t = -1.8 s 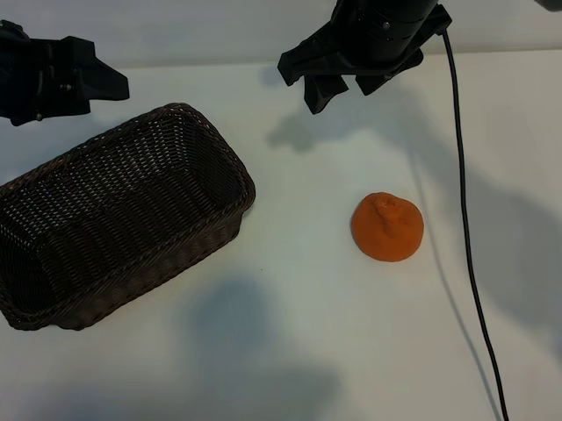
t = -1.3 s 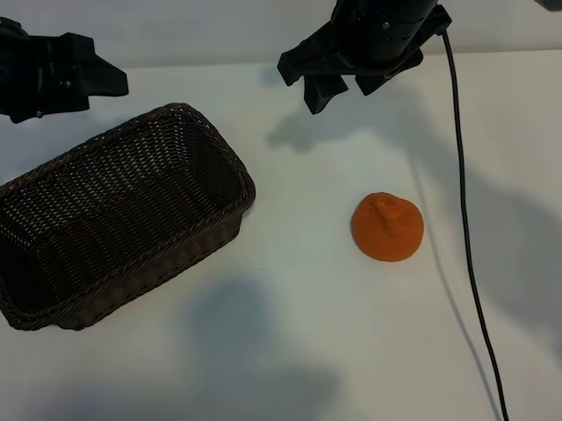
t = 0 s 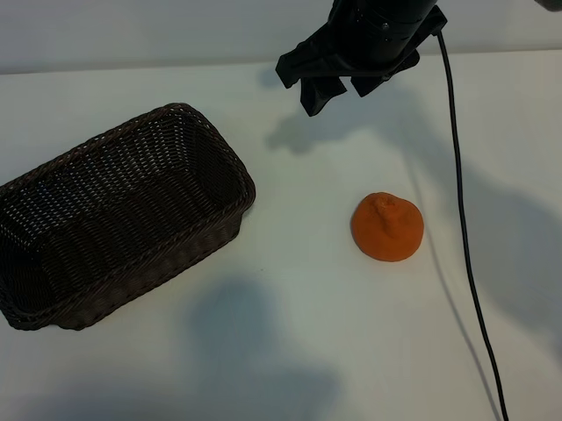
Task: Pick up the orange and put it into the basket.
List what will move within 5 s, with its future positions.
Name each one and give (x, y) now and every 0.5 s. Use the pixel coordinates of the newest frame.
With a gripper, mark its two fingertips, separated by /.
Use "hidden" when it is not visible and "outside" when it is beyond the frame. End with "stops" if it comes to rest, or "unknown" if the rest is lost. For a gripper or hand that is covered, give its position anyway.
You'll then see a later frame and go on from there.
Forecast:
dark brown wicker basket: (121, 217) (121, 217) (121, 217) (121, 217) (125, 213) (139, 213) (165, 185) (183, 178) (199, 174) (216, 170) (220, 173)
robot's left gripper: outside outside outside/(13, 266) outside/(38, 273) (20, 297)/(36, 288) (34, 276)/(45, 270) (55, 236)/(66, 231) (64, 205)/(75, 203) (100, 180)/(110, 177) (120, 197)/(129, 194) (126, 202)/(136, 199)
robot's right gripper: (311, 107)/(354, 91) (307, 108)/(350, 93) (304, 109)/(347, 94) (303, 109)/(346, 95) (303, 110)/(345, 95) (302, 110)/(345, 95) (302, 110)/(345, 95) (301, 110)/(343, 96) stops

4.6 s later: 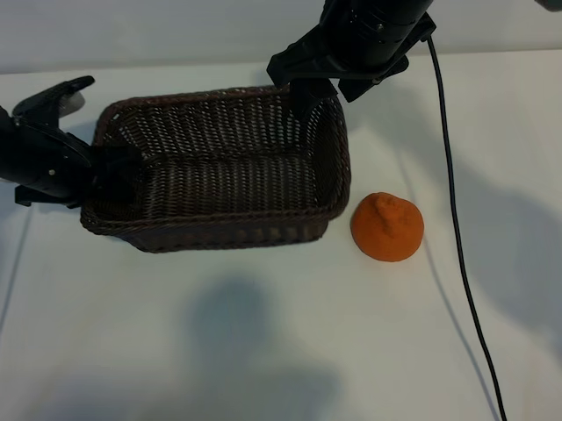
dark brown wicker basket: (218, 169) (220, 174) (222, 179) stops
robot's left gripper: (122, 199)/(131, 196) (127, 203)/(136, 201) (127, 203)/(136, 201) (119, 213)/(156, 200) (83, 185)/(123, 174) (37, 142)/(81, 132) (39, 139)/(83, 128) stops
robot's right gripper: (299, 111)/(341, 97) (297, 111)/(340, 97) (297, 111)/(339, 97) (297, 111)/(339, 97) (297, 112)/(339, 97) (299, 106)/(341, 92) (364, 84)/(407, 64) (396, 136)/(436, 117) (414, 185)/(443, 156) (394, 201)/(418, 171) (389, 211)/(412, 180)

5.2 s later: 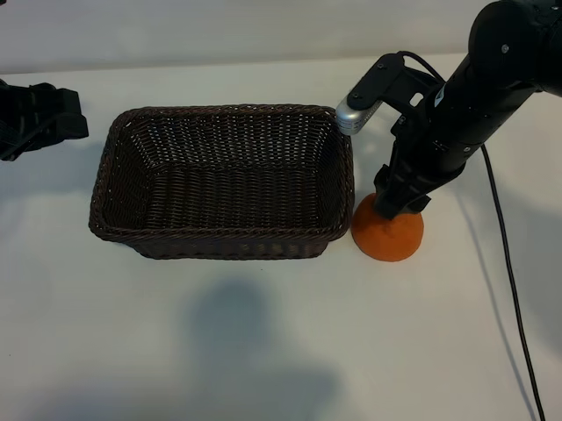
orange: (387, 227) (387, 227) (388, 226) (388, 225) (390, 217) (404, 175) (383, 111) (290, 144) (225, 193) (209, 199) (198, 195)
robot's right gripper: (383, 212)/(407, 182) (376, 238)/(399, 211) (371, 231)/(387, 215) (383, 220)/(385, 218) (398, 201)/(400, 199) (416, 158)/(419, 155) (393, 83)/(396, 81) (294, 116)/(296, 113) (219, 166)/(221, 163) (202, 179)/(204, 177) (189, 161)/(191, 158)

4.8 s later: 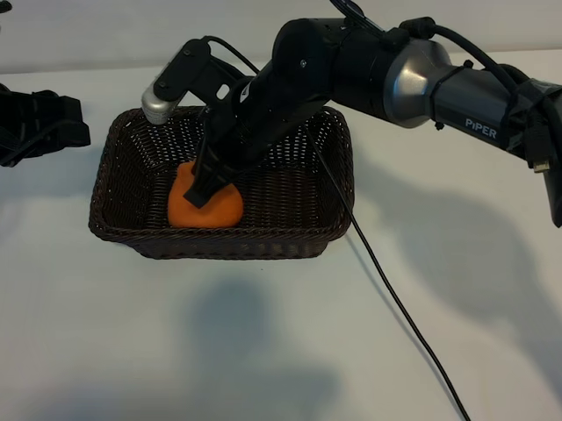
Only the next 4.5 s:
orange: (205, 196) (191, 193) (199, 197) (203, 201) stops
robot's left gripper: (41, 145)/(85, 136) (42, 148)/(86, 139) (42, 150)/(86, 141) (42, 149)/(86, 140) (41, 144)/(85, 135) (45, 146)/(88, 137) (49, 150)/(91, 141) (55, 147)/(96, 137) stops
robot's right gripper: (198, 174)/(200, 172) (187, 158)/(189, 156) (196, 186)/(198, 184) (188, 191)/(208, 166) (222, 176)/(253, 139) (245, 129)/(281, 90) (257, 108)/(299, 76) (251, 116)/(291, 87) (252, 127)/(291, 99) (259, 124)/(296, 95)

